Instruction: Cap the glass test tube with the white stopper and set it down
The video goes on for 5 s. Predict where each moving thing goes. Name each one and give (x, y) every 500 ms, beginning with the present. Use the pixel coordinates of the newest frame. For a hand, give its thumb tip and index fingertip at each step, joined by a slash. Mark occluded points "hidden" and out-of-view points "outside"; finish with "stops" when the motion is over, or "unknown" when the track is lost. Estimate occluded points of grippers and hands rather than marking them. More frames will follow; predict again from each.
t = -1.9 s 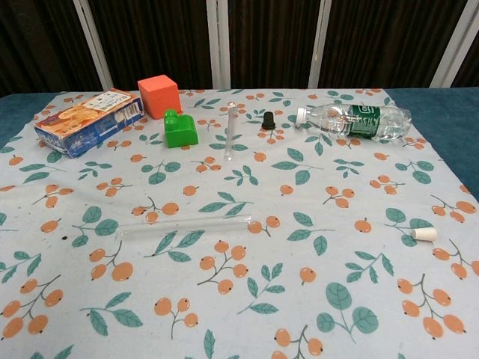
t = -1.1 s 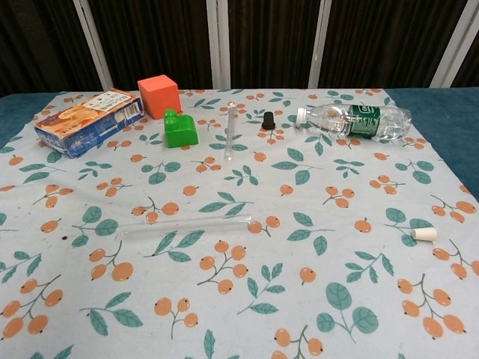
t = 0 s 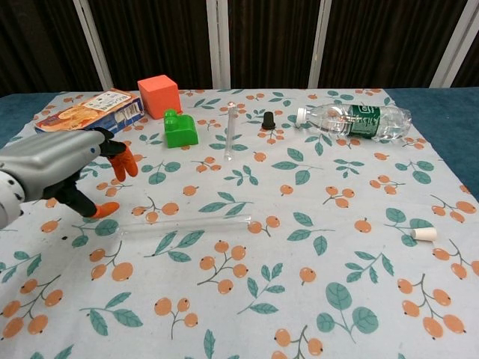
glass test tube: (184, 225) (184, 225) (184, 225) (184, 225) (183, 226) (186, 218) (168, 197) (143, 169) (107, 129) (78, 116) (68, 119)
left hand: (118, 205)/(122, 180) (156, 223)/(155, 202) (164, 232)/(160, 215) (172, 235)/(167, 218) (174, 232)/(168, 220) (172, 220)/(167, 213) (153, 202)/(148, 198) (127, 177)/(123, 174) (87, 138)/(87, 135) (50, 126)/(54, 125) (35, 131)/(40, 129)
right hand: outside outside outside outside outside outside outside outside (478, 224)/(463, 186) (460, 238)/(443, 201) (440, 248)/(425, 216)

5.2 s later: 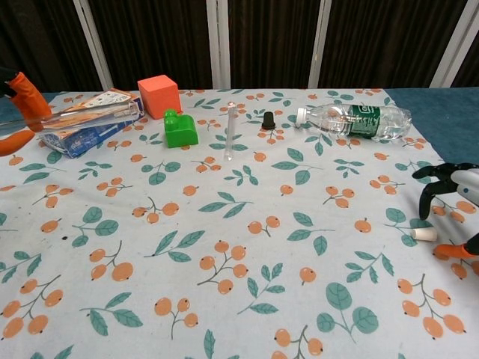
glass test tube: (67, 120) (65, 113) (68, 114) (74, 120) (127, 130) (179, 129) (208, 123) (220, 125) (228, 124) (235, 131) (240, 131)
white stopper: (424, 234) (424, 234) (424, 231) (424, 225) (420, 189) (408, 118) (383, 96) (346, 89) (338, 97) (329, 102) (321, 106)
left hand: (34, 132)/(38, 130) (33, 127)/(37, 126) (41, 126)/(44, 125) (54, 130)/(56, 128) (113, 138)/(114, 136) (165, 138)/(164, 136) (193, 135)/(191, 133) (202, 138)/(201, 135) (210, 136)/(208, 135) (217, 142)/(215, 140) (222, 142)/(218, 140)
right hand: (436, 248)/(423, 218) (432, 243)/(423, 223) (432, 239)/(426, 222) (433, 233)/(431, 218) (428, 199)/(427, 183) (416, 128)/(416, 111) (391, 106)/(390, 88) (356, 97)/(353, 80) (347, 105)/(344, 88) (339, 109)/(336, 93) (331, 114)/(328, 97)

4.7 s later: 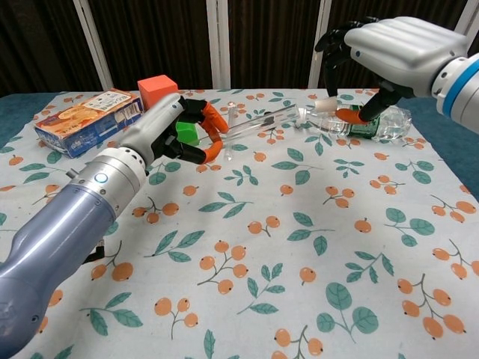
glass test tube: (239, 131) (241, 131) (249, 134) (247, 130) (248, 134) (251, 134) (256, 135) (262, 136) (265, 136) (251, 141) (226, 154)
white stopper: (326, 105) (318, 107) (323, 108) (325, 107) (321, 109) (320, 113) (318, 116) (319, 116) (321, 115) (315, 140) (292, 158)
left hand: (221, 142)/(218, 140) (222, 142)/(219, 140) (230, 146)/(226, 144) (228, 141)/(224, 140) (228, 145)/(225, 144) (230, 146)/(227, 144) (234, 146)/(230, 145) (239, 148)/(235, 146) (243, 149)/(238, 147) (235, 147)/(232, 146) (213, 157)/(209, 156)
right hand: (336, 112)/(332, 96) (328, 114)/(325, 98) (333, 116)/(330, 99) (335, 114)/(332, 98) (331, 117)/(329, 100) (329, 121)/(326, 105) (327, 124)/(325, 107) (328, 123)/(325, 107) (331, 123)/(327, 106) (342, 124)/(325, 90) (357, 123)/(335, 85)

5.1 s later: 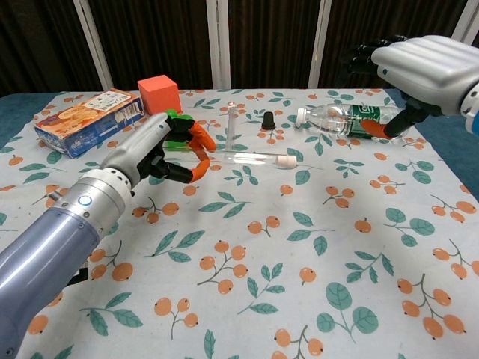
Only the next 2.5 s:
glass test tube: (221, 157) (189, 179) (165, 188) (164, 198) stops
white stopper: (287, 162) (252, 185) (227, 192) stops
left hand: (207, 160)/(204, 159) (177, 183)/(175, 181) (153, 192)/(151, 189) (136, 194)/(135, 174) (73, 179)/(79, 111) outside
right hand: (361, 123)/(338, 85) (367, 114)/(345, 79) (364, 120)/(343, 84) (375, 132)/(352, 90) (472, 160)/(451, 75) outside

